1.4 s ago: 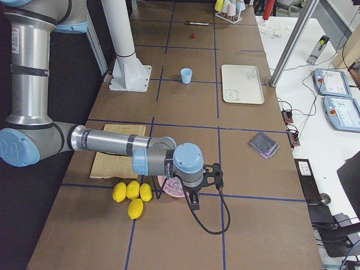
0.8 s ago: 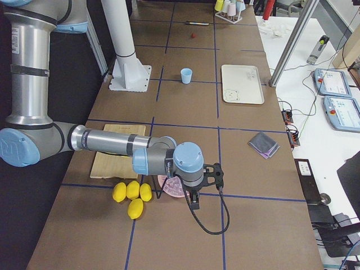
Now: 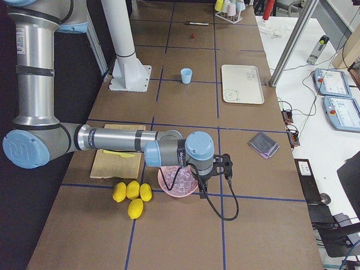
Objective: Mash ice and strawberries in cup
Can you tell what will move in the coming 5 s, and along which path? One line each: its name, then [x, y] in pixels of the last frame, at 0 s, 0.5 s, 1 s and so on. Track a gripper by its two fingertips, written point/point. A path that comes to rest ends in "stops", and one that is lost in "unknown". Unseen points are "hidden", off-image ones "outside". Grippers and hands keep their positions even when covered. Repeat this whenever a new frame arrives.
robot's right gripper: [202, 172]/[204, 193] [200, 164]/[201, 183] [194, 160]/[196, 175] [191, 160]/[192, 171] [188, 163]/[189, 172] [186, 164]/[187, 172] [184, 166]/[185, 175] [182, 168]/[183, 176] stops

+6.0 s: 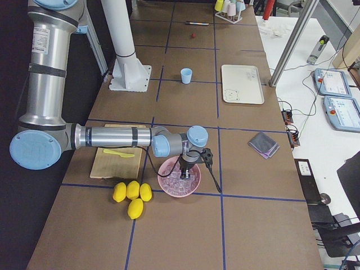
clear ice cube: [185, 179] [186, 177] [196, 157] [206, 135] [210, 110] [200, 85] [188, 72] [187, 72] [187, 71] [187, 70] hidden
robot's right gripper: [181, 170]/[182, 178] [182, 171]/[183, 175] [191, 162]/[192, 166] [205, 138]/[206, 142] [210, 105]/[210, 109] [201, 81]/[201, 84] [187, 70]/[186, 72] [183, 67]/[183, 69] [185, 68]/[185, 70] stops

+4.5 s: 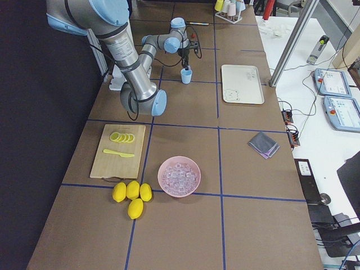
robot's right gripper: [187, 68]/[187, 70] [187, 67]/[187, 69] [187, 66]/[186, 70] [188, 61]/[187, 70] [197, 64]/[197, 73] [204, 87]/[207, 98] [199, 123]/[202, 138] [188, 153]/[189, 169] [184, 165]/[184, 179] [181, 175]/[181, 187] [181, 177]/[181, 188]

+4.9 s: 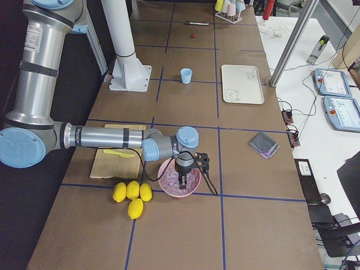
clear ice cube: [183, 188] [183, 188] [183, 188] [183, 188] [183, 188] [184, 186] [185, 184] [191, 175] [202, 150] [198, 117] [194, 84]
robot's right gripper: [181, 176]/[181, 188] [180, 177]/[181, 188] [181, 177]/[181, 188] [181, 176]/[182, 187] [180, 177]/[181, 188] [180, 178]/[181, 189] [181, 180]/[181, 185] [186, 174]/[187, 178] [207, 142]/[208, 146] [215, 100]/[215, 103] [198, 75]/[198, 77]

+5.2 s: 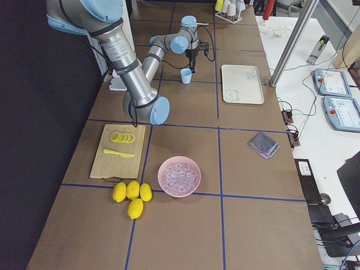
robot's right gripper: [193, 70]/[193, 73] [189, 67]/[189, 69] [187, 67]/[187, 69] [186, 67]/[186, 70] [186, 65]/[186, 72] [189, 62]/[188, 71] [194, 72]/[194, 82] [196, 98]/[196, 110] [189, 132]/[188, 147] [184, 150]/[181, 166] [179, 159]/[175, 175]

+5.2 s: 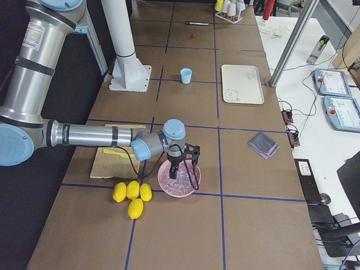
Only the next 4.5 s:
clear ice cube: [170, 182] [170, 182] [170, 182] [170, 182] [170, 182] [170, 181] [170, 181] [177, 169] [193, 135] [210, 97]
robot's right gripper: [178, 161]/[175, 177] [177, 165]/[173, 180] [176, 167]/[173, 181] [175, 169]/[173, 180] [175, 170]/[172, 181] [175, 171]/[172, 181] [174, 174]/[173, 178] [180, 165]/[179, 169] [199, 136]/[199, 140] [208, 90]/[208, 94]

